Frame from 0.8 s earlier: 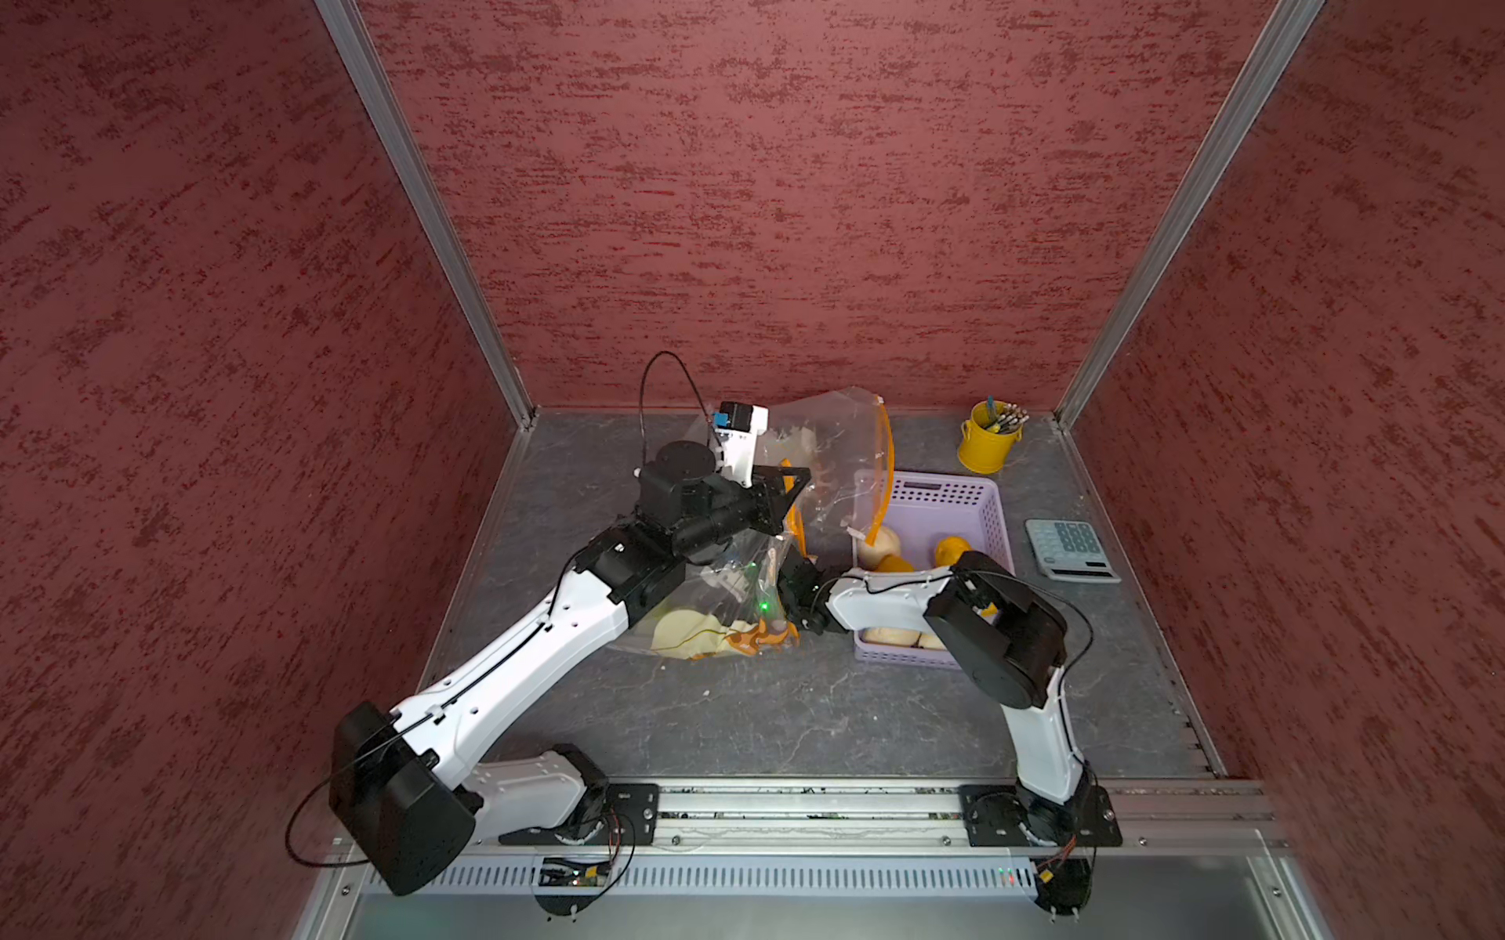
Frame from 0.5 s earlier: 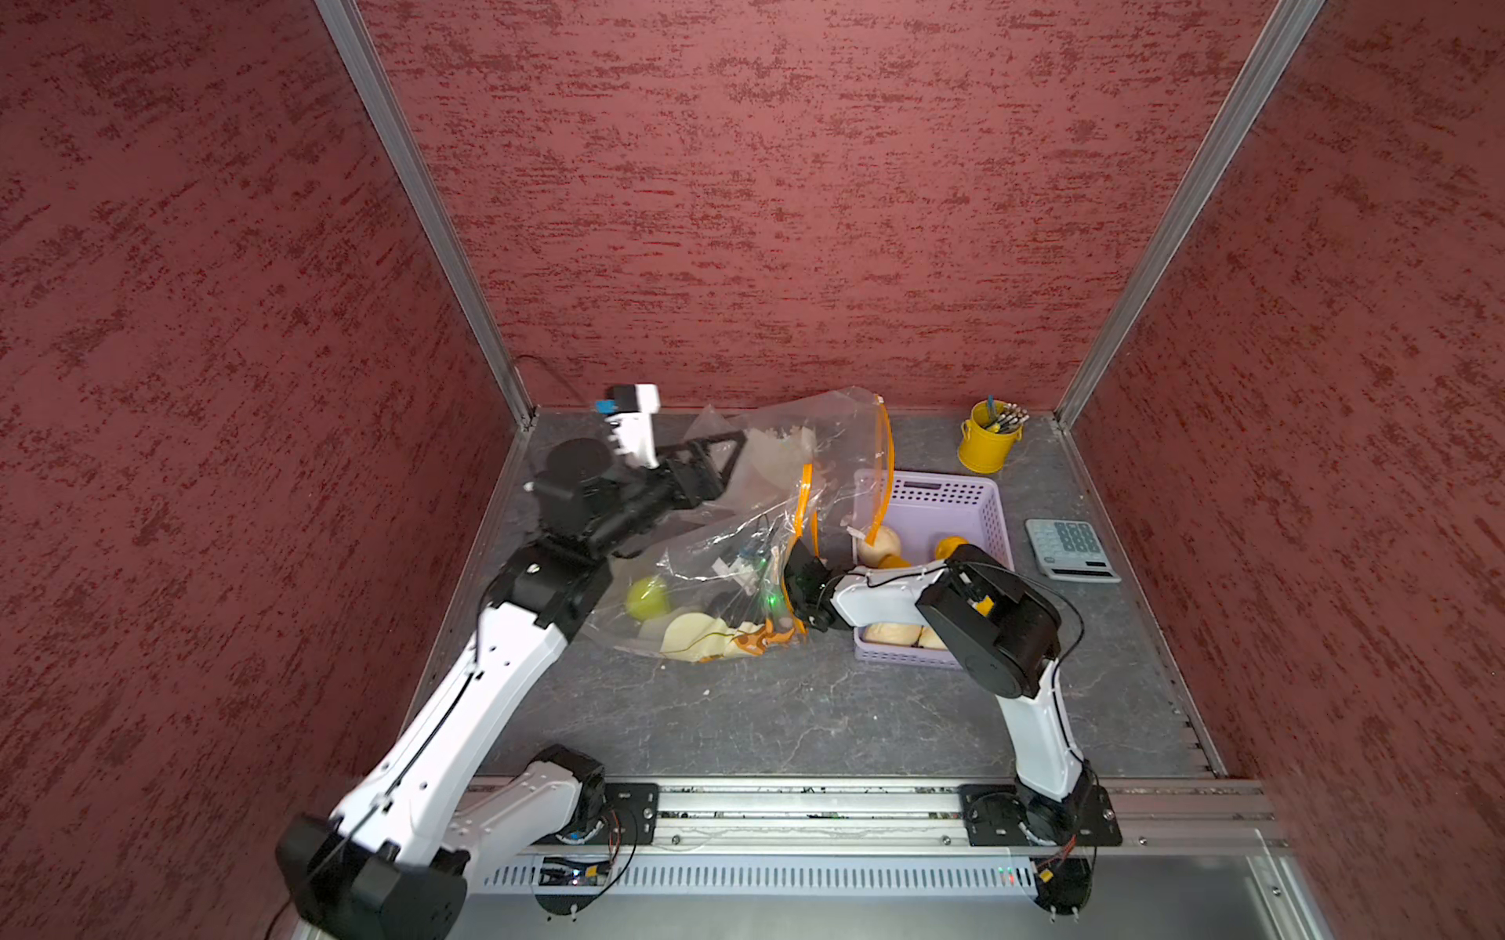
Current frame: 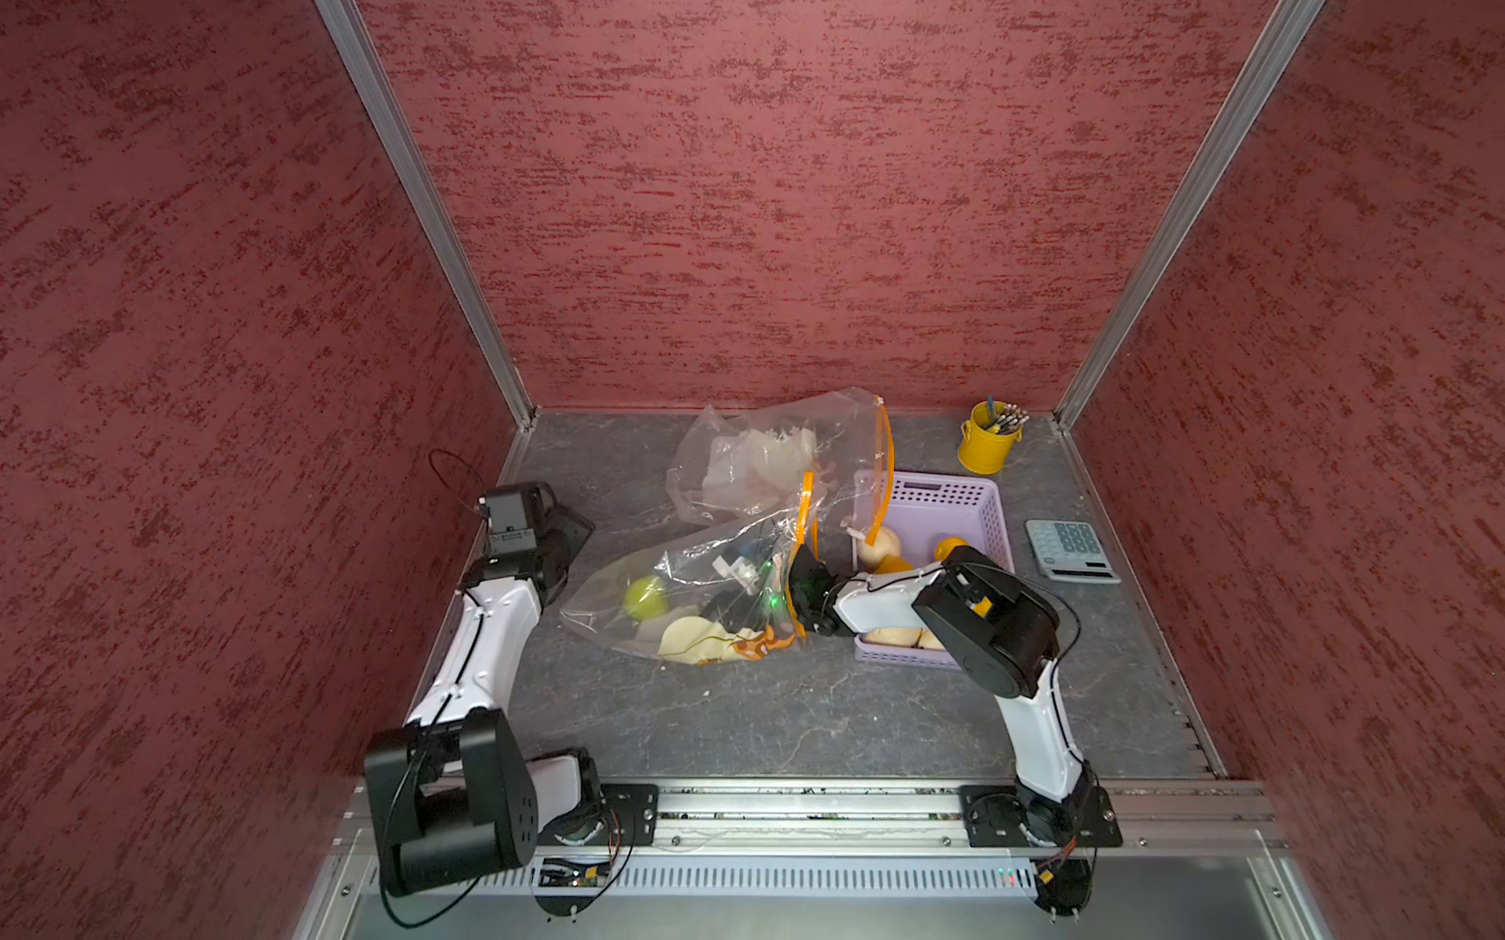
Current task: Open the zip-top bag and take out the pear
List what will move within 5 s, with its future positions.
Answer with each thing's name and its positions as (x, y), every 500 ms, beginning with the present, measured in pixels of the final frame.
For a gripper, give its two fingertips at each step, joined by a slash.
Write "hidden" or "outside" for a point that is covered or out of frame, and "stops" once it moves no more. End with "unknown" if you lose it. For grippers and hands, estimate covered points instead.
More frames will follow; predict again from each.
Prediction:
green pear: (647, 597) (652, 607) (658, 612) (655, 613) (663, 611) (680, 604) (691, 595) (699, 583) (689, 577) (683, 584) (689, 597)
robot's left gripper: (560, 543)/(581, 513) (624, 575)/(636, 555) (652, 578)/(659, 561) (645, 572)/(648, 558) (635, 604)/(640, 591) (665, 574)/(665, 573) (654, 577)/(654, 576) (638, 577)/(638, 576) (616, 570)/(617, 569) (643, 560)/(643, 560) (646, 561)/(646, 561)
robot's right gripper: (689, 632)/(713, 637) (681, 624)/(704, 635) (667, 615)/(686, 630) (663, 599)/(687, 616) (658, 594)/(686, 608) (662, 593)/(686, 605) (690, 590)/(706, 601) (710, 587)/(720, 594) (729, 555)/(729, 562) (708, 549)/(708, 560) (705, 579)/(722, 600)

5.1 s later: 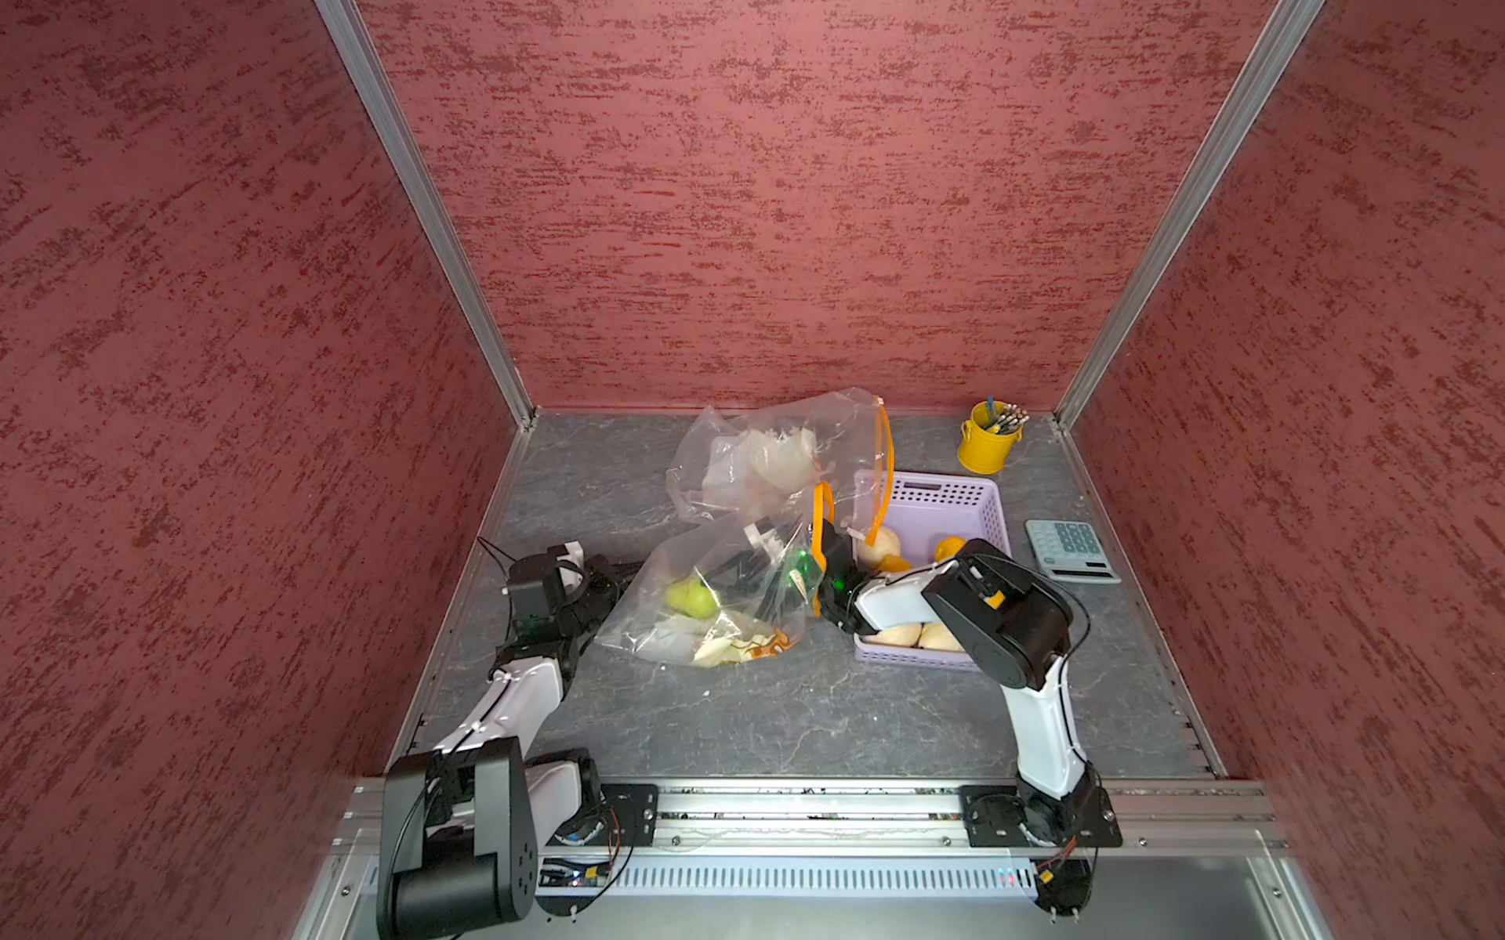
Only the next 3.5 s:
green pear: (691, 599) (698, 597) (698, 595) (731, 561) (807, 537) (920, 527) (924, 555) (924, 553)
robot's left gripper: (648, 565)/(648, 564) (674, 573)/(674, 572) (678, 571)/(678, 570) (650, 569)/(650, 569) (598, 534)/(598, 533) (599, 480)/(607, 440) (570, 460)/(623, 439) (575, 539)/(632, 529)
robot's right gripper: (704, 579)/(722, 600) (692, 578)/(715, 596) (692, 588)/(709, 600) (735, 552)/(752, 562) (812, 528)/(832, 538) (914, 521)/(954, 542) (977, 476)/(1033, 492) (954, 531)/(1013, 534)

